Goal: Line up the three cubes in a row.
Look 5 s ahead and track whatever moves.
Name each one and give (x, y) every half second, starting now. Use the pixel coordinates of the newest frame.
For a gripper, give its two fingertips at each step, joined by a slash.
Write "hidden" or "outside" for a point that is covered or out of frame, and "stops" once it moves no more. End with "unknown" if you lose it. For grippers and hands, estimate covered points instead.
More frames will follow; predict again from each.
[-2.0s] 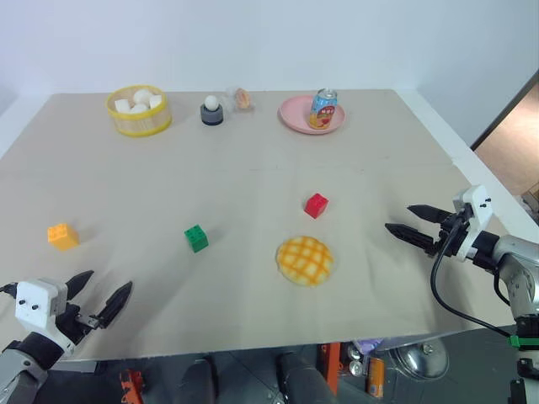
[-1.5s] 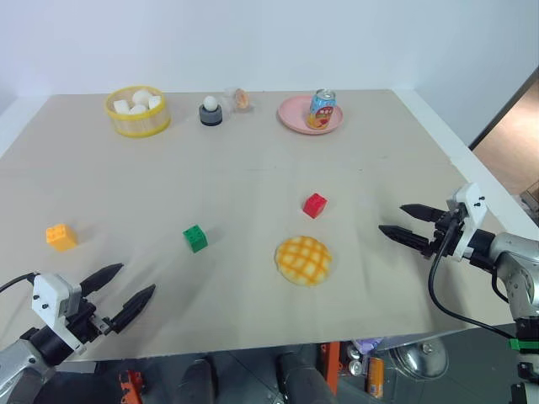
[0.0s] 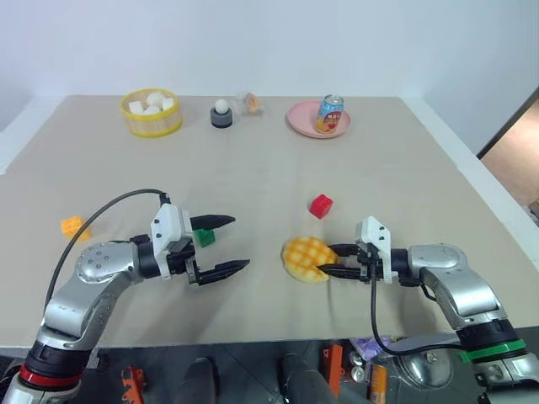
round crosshatched bread: (309, 258) (395, 215) (427, 191) (427, 191) (430, 194) (427, 195) (424, 195) (418, 193) stops
red cube: (321, 206) (325, 207) (323, 206) (322, 207) (323, 207) (320, 206) (317, 205) (310, 201) stops
yellow cube: (76, 229) (79, 226) (77, 230) (76, 230) (77, 230) (75, 231) (73, 232) (67, 237) stops
left gripper: (236, 219)/(250, 260) (259, 215)/(270, 255) (277, 207)/(288, 248) (270, 206)/(284, 245) (262, 205)/(278, 242) (263, 207)/(279, 244) (264, 209)/(280, 247) (260, 206)/(276, 243) (256, 204)/(273, 240) stops
right gripper: (323, 247)/(317, 267) (411, 211)/(397, 221) (432, 189)/(420, 195) (416, 184)/(397, 195) (396, 180)/(370, 198) (367, 197)/(343, 212) (341, 208)/(319, 221) (327, 199)/(306, 213) (323, 203)/(304, 218) (317, 200)/(296, 214) (316, 198)/(296, 208)

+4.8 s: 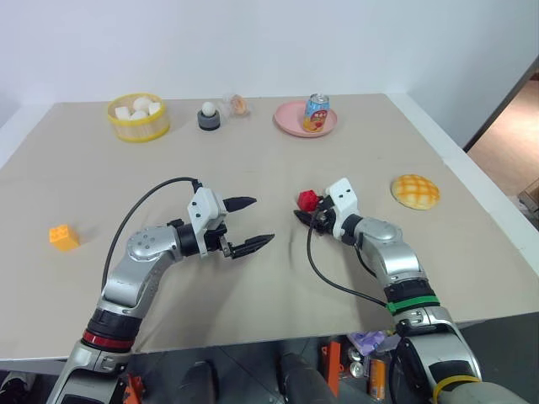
round crosshatched bread: (415, 192) (419, 193) (422, 193) (425, 194) (427, 195) (428, 195) (427, 197) (426, 198) (431, 200) (429, 199) hidden
red cube: (308, 201) (313, 199) (306, 238) (301, 260) (304, 260) stops
yellow cube: (64, 237) (64, 237) (63, 237) (64, 236) (66, 235) (68, 235) (69, 235) (70, 235) (75, 232) (72, 234) (68, 235)
left gripper: (257, 199)/(275, 235) (253, 203)/(270, 238) (218, 220)/(232, 261) (202, 237)/(214, 284) (200, 232)/(212, 281) (200, 226)/(212, 275) (200, 224)/(213, 272) (200, 221)/(213, 269) (201, 215)/(215, 261) (203, 213)/(218, 257) (191, 221)/(209, 259)
right gripper: (314, 198)/(293, 210) (318, 198)/(301, 205) (310, 229)/(298, 250) (302, 248)/(295, 273) (305, 247)/(298, 273) (306, 246)/(300, 272) (302, 242)/(301, 271) (297, 238)/(302, 271) (314, 238)/(319, 269) (344, 181)/(343, 208) (333, 155)/(331, 181)

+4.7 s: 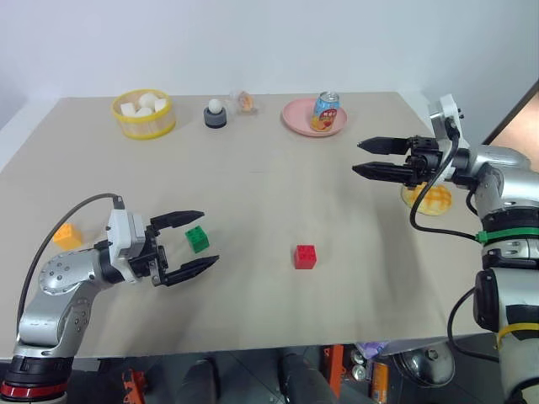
green cube: (197, 239) (199, 238) (200, 237) (199, 237) (199, 238) (201, 241) (216, 242) (239, 245) (262, 247) (263, 252) (261, 254)
left gripper: (205, 214)/(219, 256) (182, 225)/(202, 260) (160, 237)/(185, 265) (179, 229)/(199, 258) (190, 227)/(206, 251) (196, 236)/(209, 250) (212, 238)/(224, 251) (235, 239)/(245, 254) (259, 240)/(267, 258) (259, 244)/(266, 263) (257, 246)/(264, 266)
right gripper: (357, 145)/(352, 167) (317, 161)/(317, 189) (278, 178)/(282, 211) (283, 184)/(286, 218) (287, 187)/(288, 221) (290, 184)/(290, 218) (294, 186)/(293, 221) (300, 191)/(299, 226) (306, 197)/(305, 232) stops

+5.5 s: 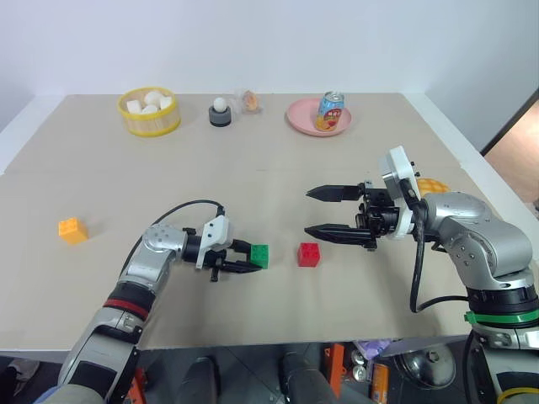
yellow cube: (73, 231) (73, 231) (73, 231) (73, 231) (72, 231) (68, 231) (74, 229) (74, 229) (76, 228) (85, 225) (126, 200)
left gripper: (256, 247)/(263, 268) (256, 247)/(263, 267) (253, 244)/(258, 269) (248, 241)/(251, 272) (234, 228)/(239, 263) (176, 204)/(202, 228) (67, 250)/(115, 248) (54, 247)/(99, 248) (65, 227)/(104, 229) (77, 224)/(102, 222) (116, 203)/(137, 202)
right gripper: (306, 194)/(304, 230) (306, 194)/(304, 229) (306, 192)/(304, 228) (306, 190)/(304, 226) (301, 191)/(300, 227) (288, 195)/(287, 230) (264, 209)/(269, 245) (262, 207)/(266, 243) (264, 205)/(267, 242) (267, 205)/(268, 240) (269, 201)/(269, 236)

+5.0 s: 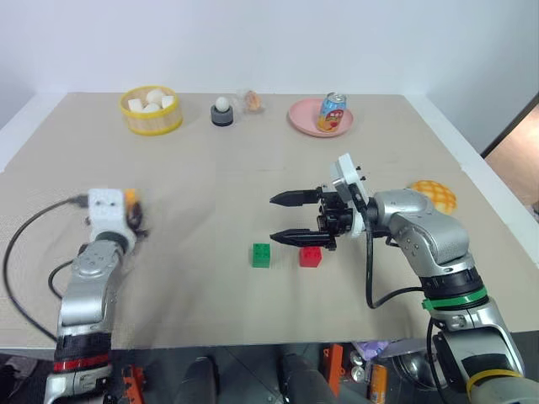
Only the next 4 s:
yellow cube: (126, 200) (187, 240) (208, 248) (211, 255) stops
left gripper: (116, 203)/(137, 202) (184, 232)/(198, 249) (205, 239)/(218, 261) (208, 245)/(218, 268) (214, 244)/(221, 268) (223, 243)/(222, 279) (225, 230)/(228, 264) (193, 185)/(208, 210) (162, 141)/(189, 156)
right gripper: (269, 201)/(269, 236) (277, 198)/(276, 234) (283, 197)/(280, 233) (284, 198)/(281, 235) (284, 199)/(281, 235) (284, 196)/(281, 232) (283, 196)/(282, 232) (294, 186)/(288, 218) (306, 175)/(295, 204)

